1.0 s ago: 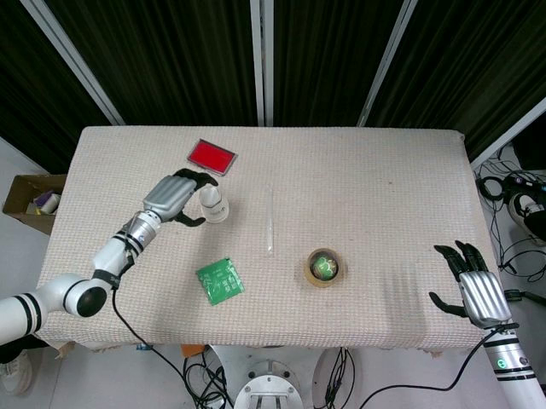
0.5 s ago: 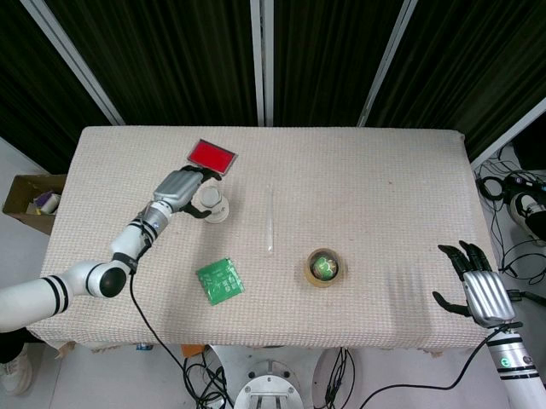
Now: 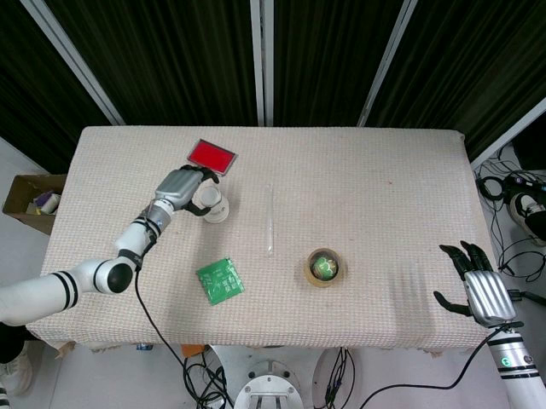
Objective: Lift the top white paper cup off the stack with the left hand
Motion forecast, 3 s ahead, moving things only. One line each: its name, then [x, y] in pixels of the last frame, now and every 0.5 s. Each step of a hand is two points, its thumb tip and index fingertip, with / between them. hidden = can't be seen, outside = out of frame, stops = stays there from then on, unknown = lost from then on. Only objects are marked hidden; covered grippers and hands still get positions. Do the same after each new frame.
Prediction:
white paper cup: [213, 204] [213, 203] [208, 195] [170, 188] [177, 202] [185, 204] [185, 204]
left robot hand: [210, 208]/[218, 182] [209, 206]/[216, 185] [202, 202]/[210, 178] [164, 197]/[171, 171] [173, 206]/[178, 184] [183, 208]/[188, 187] [174, 208]/[177, 168]

